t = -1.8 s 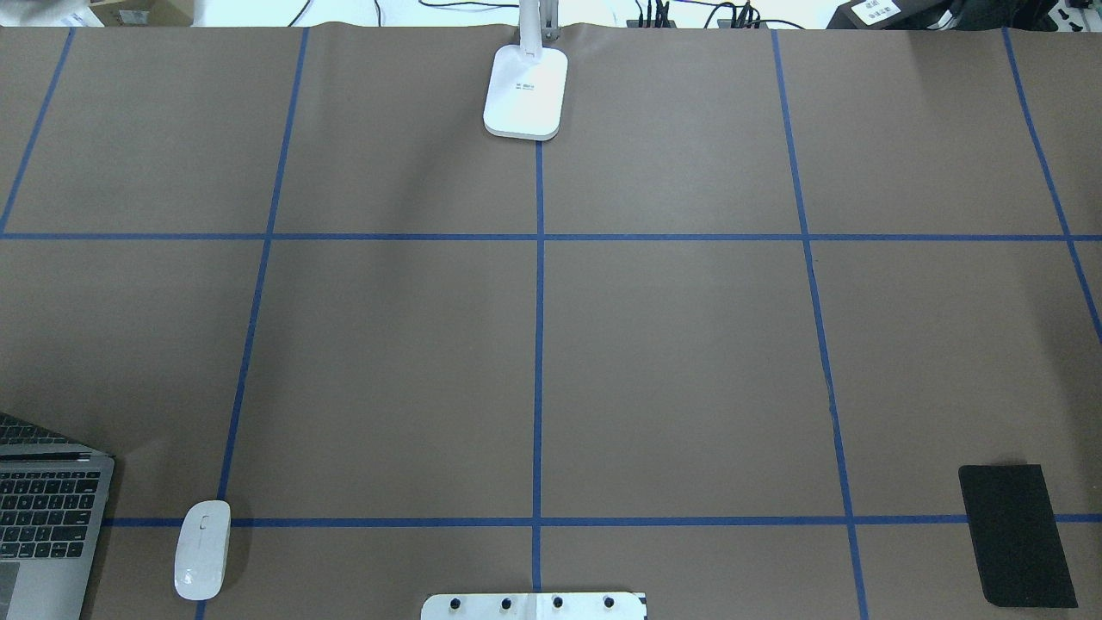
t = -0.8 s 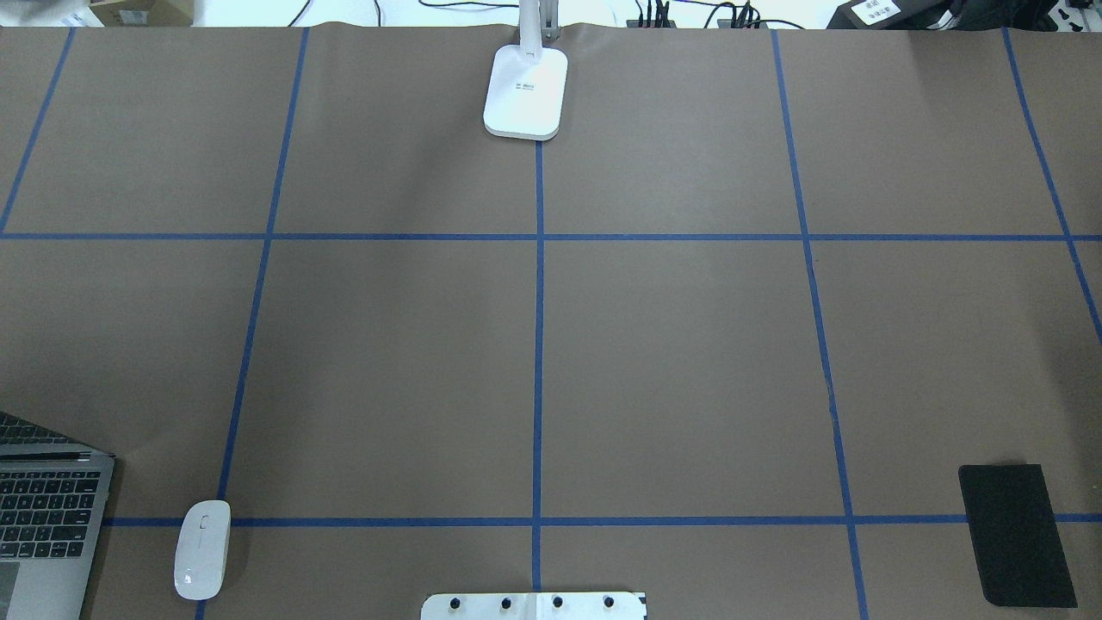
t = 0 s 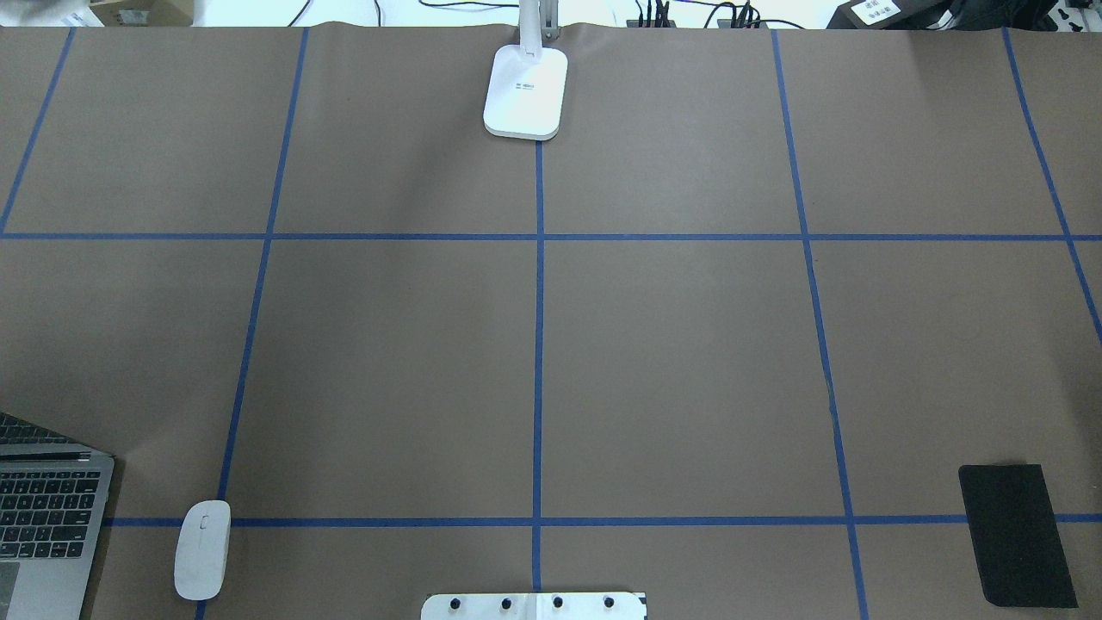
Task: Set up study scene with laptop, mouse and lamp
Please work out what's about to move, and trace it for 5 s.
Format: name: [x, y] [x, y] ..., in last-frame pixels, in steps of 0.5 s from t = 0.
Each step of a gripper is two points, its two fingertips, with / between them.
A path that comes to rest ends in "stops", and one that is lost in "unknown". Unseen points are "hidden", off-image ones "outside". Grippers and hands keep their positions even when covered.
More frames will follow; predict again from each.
grey laptop: [38, 513] [38, 513] [38, 513] [38, 512] [41, 501] [57, 459] [109, 360] [197, 281] [281, 261] [341, 227] [382, 208]
robot's left gripper: outside outside outside outside outside outside outside [96, 154]/[99, 150] [215, 132]/[218, 128] [289, 92]/[291, 89] [350, 101]/[352, 98]

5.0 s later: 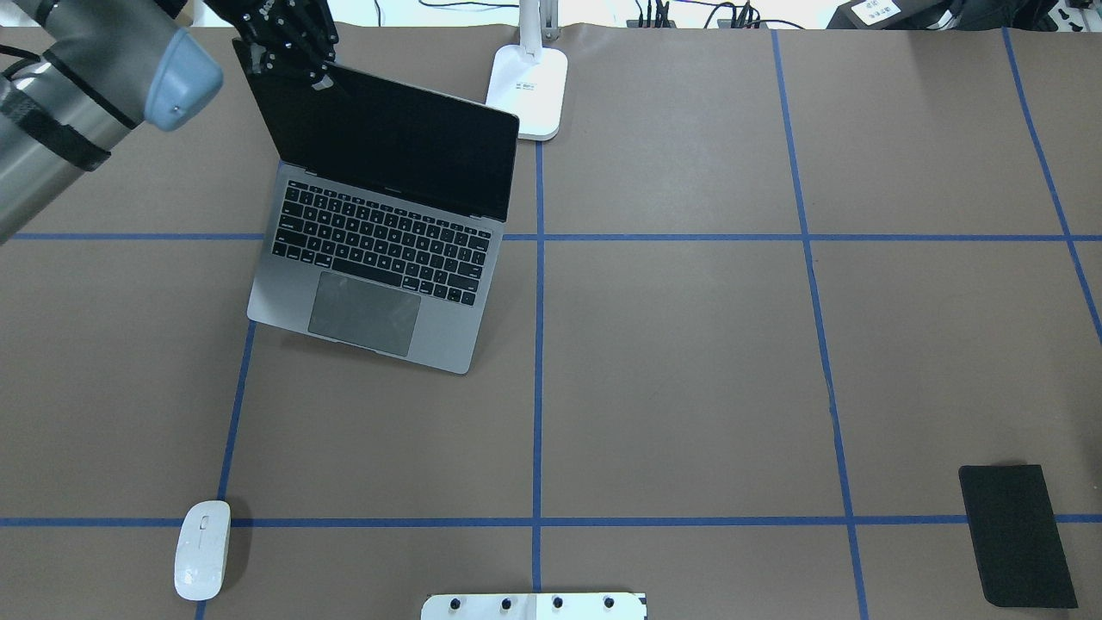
grey laptop: [382, 208] [411, 189] [437, 191] [453, 199] stops
robot's left gripper: [351, 101]/[352, 97] [385, 86]/[386, 82] [417, 98]/[418, 94] [441, 106]/[441, 102] [390, 149]/[399, 107] [242, 120]/[261, 46] [76, 114]/[102, 43] outside outside outside outside

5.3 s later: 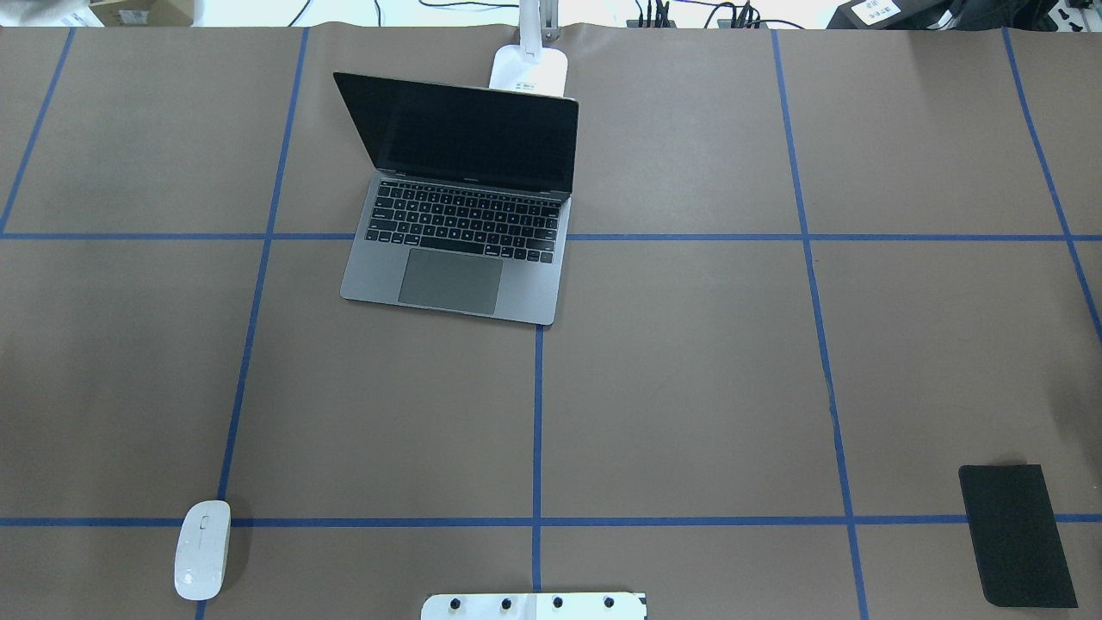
black mouse pad: [1018, 536] [1018, 536] [1018, 536] [1018, 536] [1018, 536] [1018, 536] [1015, 538] [1011, 541] [1007, 544] stops
robot's right gripper: outside outside [1098, 484]/outside [1065, 489]/[1086, 482] [1079, 529]/outside [1052, 512]/[1095, 511] [1031, 516]/[1071, 509] [1017, 522]/[1058, 514] [1021, 524]/[1036, 521] [1024, 518]/[1024, 518] [1022, 503]/[1022, 503]

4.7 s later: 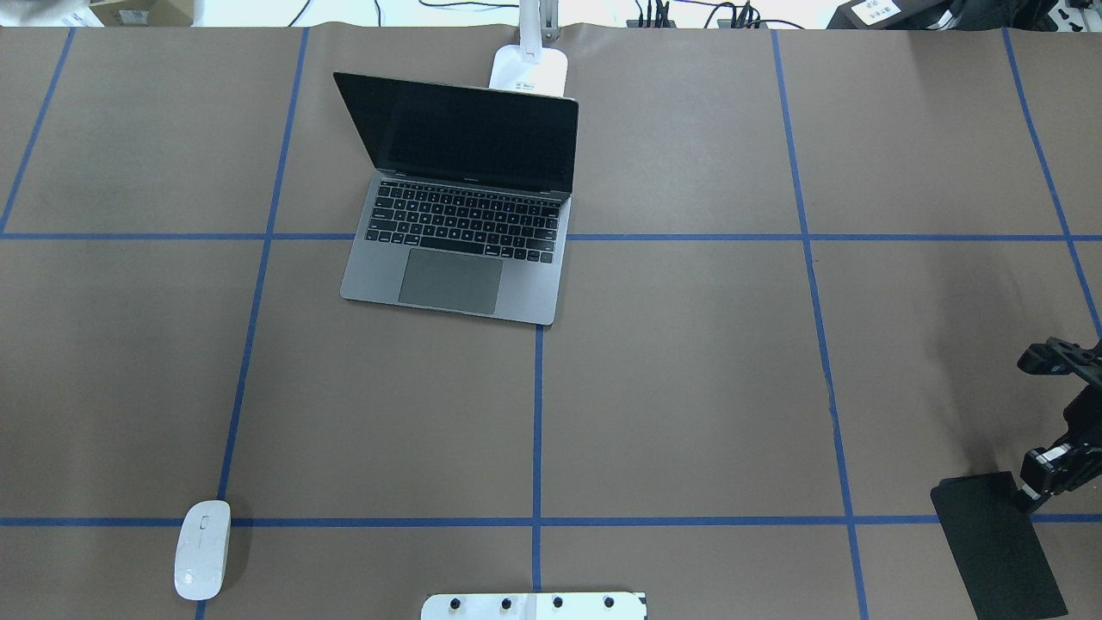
black mouse pad: [999, 549] [1000, 548] [1002, 546] [1004, 544] [1004, 544] [998, 549] [990, 555] [981, 525] [953, 442] [906, 332] [835, 262]
robot's right gripper: [1021, 510]/[1021, 510] [1024, 506]/[1025, 506] [999, 530]/[1029, 522] [991, 527]/[1034, 515] [996, 527]/[1040, 516] [992, 525]/[1036, 513] [997, 526]/[1012, 523] [1004, 510]/[1004, 510] [987, 417]/[987, 417] [934, 304]/[935, 305] [861, 204]/[862, 205]

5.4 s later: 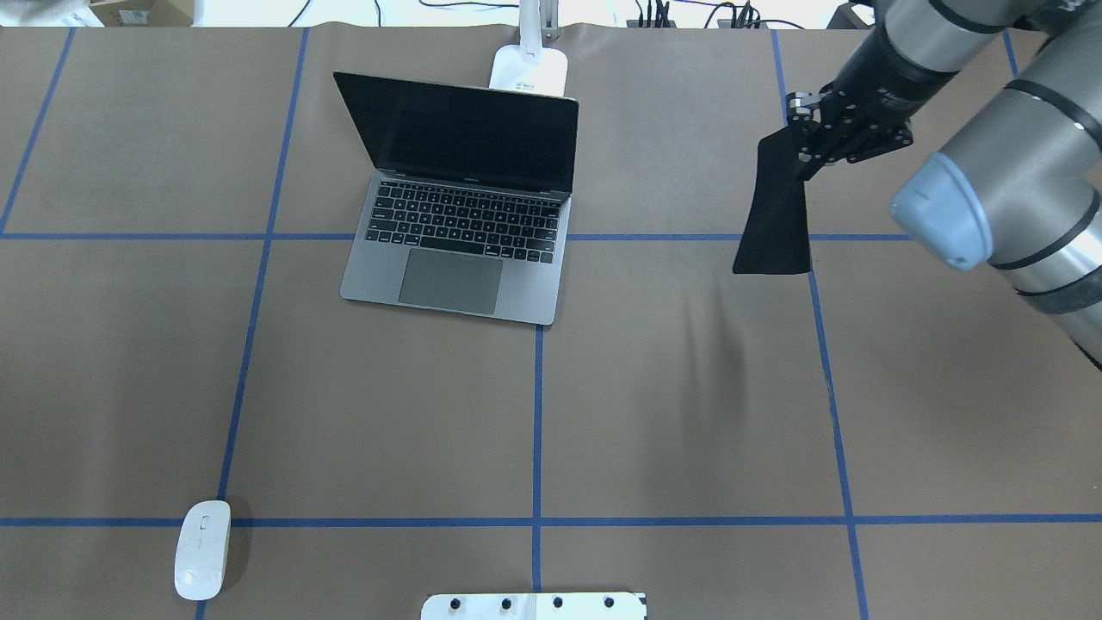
black mouse pad: [777, 205] [715, 221] [713, 233] [699, 276] stops
robot's left gripper: outside outside outside outside outside outside outside/[29, 288] [157, 405]/[230, 381] [223, 498]/[297, 487] [183, 525]/[258, 526] [143, 528]/[217, 533]
robot's right gripper: [801, 173]/[802, 173] [733, 188]/[734, 188] [732, 189]/[742, 190] [711, 183]/[770, 189] [726, 199]/[801, 204] [788, 244]/[860, 238] [853, 277]/[921, 259] [897, 298]/[961, 273] [911, 295]/[975, 270] [934, 281]/[1001, 258] [941, 276]/[1009, 254]

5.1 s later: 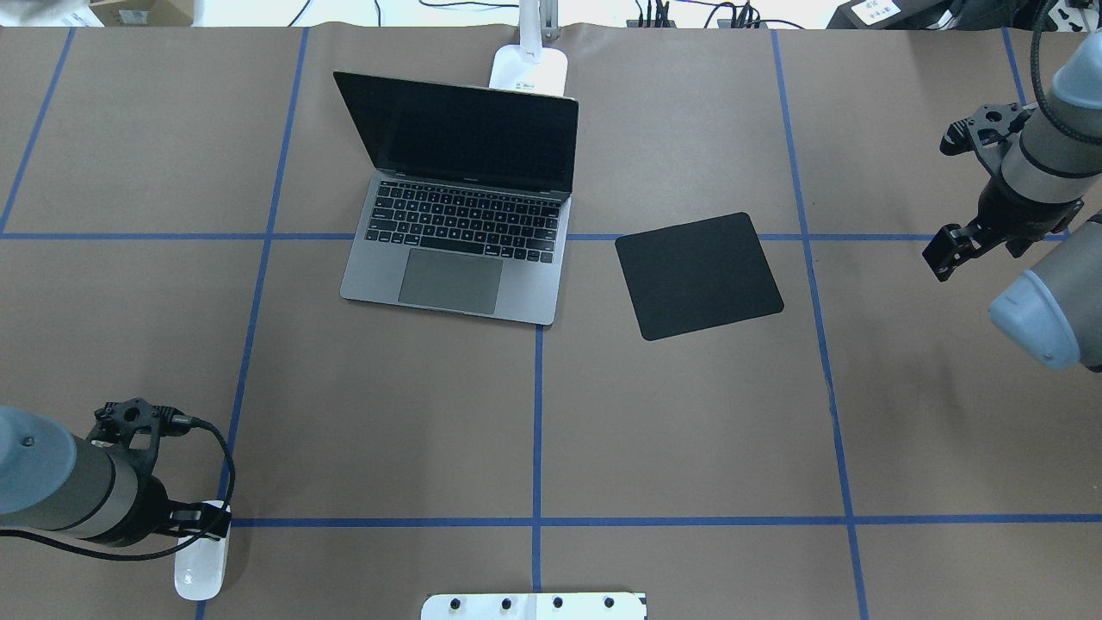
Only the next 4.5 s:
white computer mouse: [201, 549] [195, 570] [202, 579] [208, 598] stops
robot's left gripper: [145, 528]/[218, 533] [165, 529]/[234, 530] [167, 542]/[236, 542] [173, 575]/[243, 575] [163, 602]/[238, 592] [172, 618]/[247, 579] [160, 593]/[222, 533] outside/[220, 565] outside/[235, 589] outside/[236, 592]
robot's right gripper: [941, 276]/[1009, 254] [942, 274]/[1010, 252] [944, 272]/[1013, 250] [948, 268]/[1018, 247] [952, 265]/[1022, 244] [956, 259]/[1027, 238] stops

